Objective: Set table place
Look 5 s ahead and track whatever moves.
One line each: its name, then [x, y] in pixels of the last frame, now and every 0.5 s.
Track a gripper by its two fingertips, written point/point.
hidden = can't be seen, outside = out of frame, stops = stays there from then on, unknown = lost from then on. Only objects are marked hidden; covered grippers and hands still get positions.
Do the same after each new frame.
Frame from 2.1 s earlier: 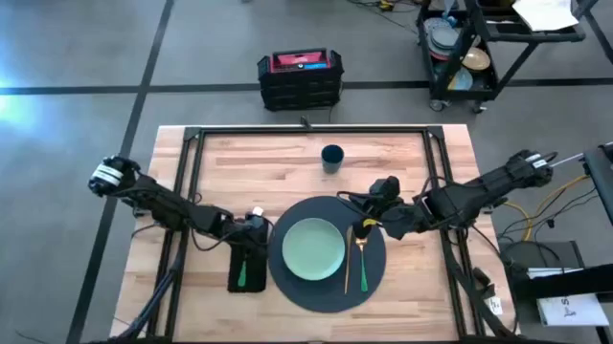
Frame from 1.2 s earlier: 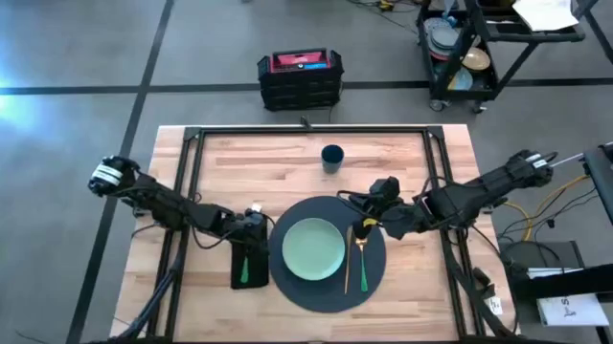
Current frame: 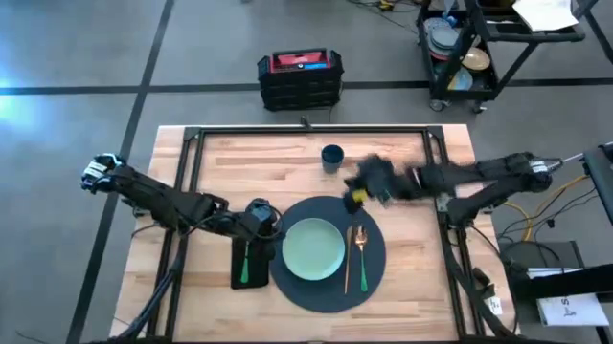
left gripper: [272, 251]/[269, 254] [265, 253]/[262, 256] [262, 258]/[259, 261] [263, 260]/[260, 263] stops
right gripper: [346, 184]/[345, 180] [373, 87]/[367, 76] [335, 122]/[323, 113] [335, 139]/[321, 130] [334, 155]/[320, 148] [351, 174]/[338, 167] [372, 193]/[360, 186] [385, 205]/[374, 198] stops

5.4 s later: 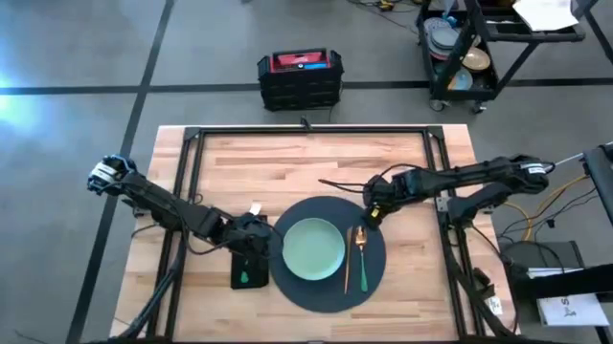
left gripper: [264, 263]/[262, 266] [264, 263]/[262, 266] [264, 263]/[262, 266] [264, 261]/[262, 264] [276, 236]/[275, 240] [263, 193]/[263, 196] [244, 190]/[244, 193] [227, 197]/[227, 199] [226, 201]/[226, 203] [231, 202]/[231, 204] [234, 203]/[234, 205]
right gripper: [385, 206]/[374, 199] [383, 209]/[372, 198] [375, 241]/[372, 229] [360, 261]/[358, 253] [353, 247]/[353, 243] [368, 195]/[368, 192] [391, 183]/[391, 181] [394, 183]/[394, 181] [386, 184]/[386, 182] [381, 186]/[381, 183] [378, 192]/[378, 189]

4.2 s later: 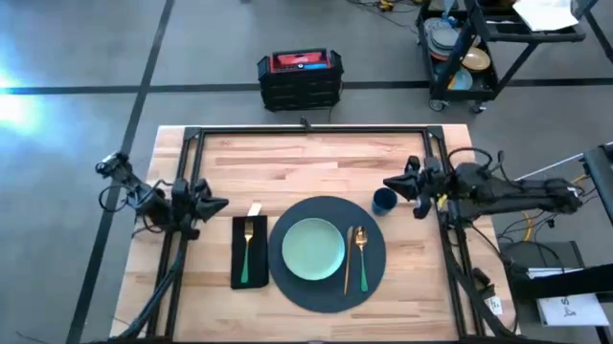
left gripper: [229, 201]/[229, 203] [232, 202]/[232, 204] [236, 204]/[236, 206] [239, 206]/[239, 208] [240, 207]/[240, 208] [237, 200]/[237, 202] [239, 189]/[239, 191] [243, 191]/[243, 193] [246, 194]/[246, 196] [248, 196]/[248, 198] [250, 197]/[250, 199]
right gripper: [383, 183]/[383, 180] [380, 188]/[380, 185] [376, 194]/[376, 191] [374, 199]/[374, 196] [375, 200]/[375, 198] [381, 203]/[381, 200] stops

